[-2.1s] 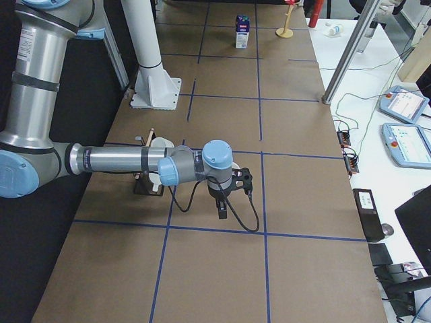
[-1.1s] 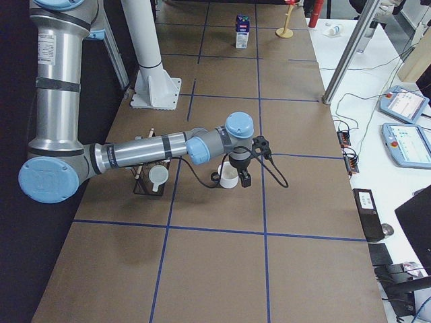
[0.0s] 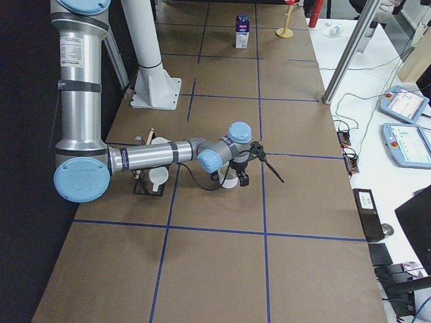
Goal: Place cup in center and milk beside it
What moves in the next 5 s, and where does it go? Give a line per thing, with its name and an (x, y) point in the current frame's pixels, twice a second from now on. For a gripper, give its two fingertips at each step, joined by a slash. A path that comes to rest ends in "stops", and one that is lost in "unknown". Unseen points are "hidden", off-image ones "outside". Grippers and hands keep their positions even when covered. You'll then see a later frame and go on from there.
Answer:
white mug with black handle: (228, 175) (228, 175) (228, 172) (235, 156) (241, 126) (243, 104) (243, 96) stops
robot's right gripper: (235, 168)/(243, 184) (232, 174)/(239, 188) (234, 180)/(235, 183) (239, 164)/(239, 165) (248, 127)/(248, 128) (246, 105)/(246, 105) (245, 101)/(245, 101) (247, 101)/(248, 101) (246, 101)/(246, 102) (250, 90)/(253, 99) (256, 94)/(261, 107)

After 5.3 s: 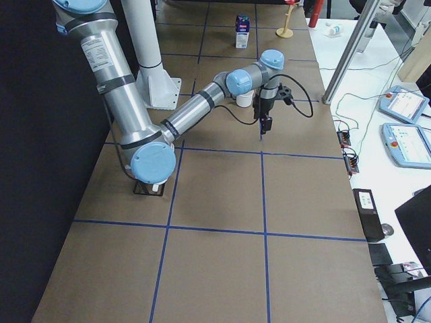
blue and white milk carton: (242, 32) (242, 32) (242, 32) (243, 32) (243, 32) (245, 32) (246, 41) (244, 55) (243, 70) (243, 77) (243, 78)
robot's left gripper: outside (250, 1)/(249, 7) (248, 10)/(248, 17) (246, 16)/(245, 23) (245, 20)/(244, 26) (248, 22)/(247, 25) (249, 31)/(248, 34) (248, 51)/(248, 55) (247, 65)/(247, 69) (247, 69)/(247, 73) (249, 63)/(249, 72)
robot's right gripper: (256, 120)/(263, 135) (236, 166)/(244, 184) (224, 178)/(232, 198) (224, 178)/(231, 198) stops

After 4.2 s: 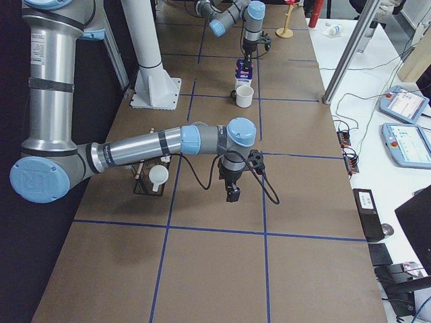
robot's left gripper: (247, 68)/(247, 72) (247, 68)/(247, 74) (252, 59)/(251, 69) (254, 35)/(252, 44) (249, 12)/(244, 19) outside/(240, 2) outside stops
robot's right gripper: (222, 179)/(229, 200) (222, 180)/(229, 201) (222, 180)/(229, 200) (221, 181)/(228, 201) (212, 193)/(216, 216) stops

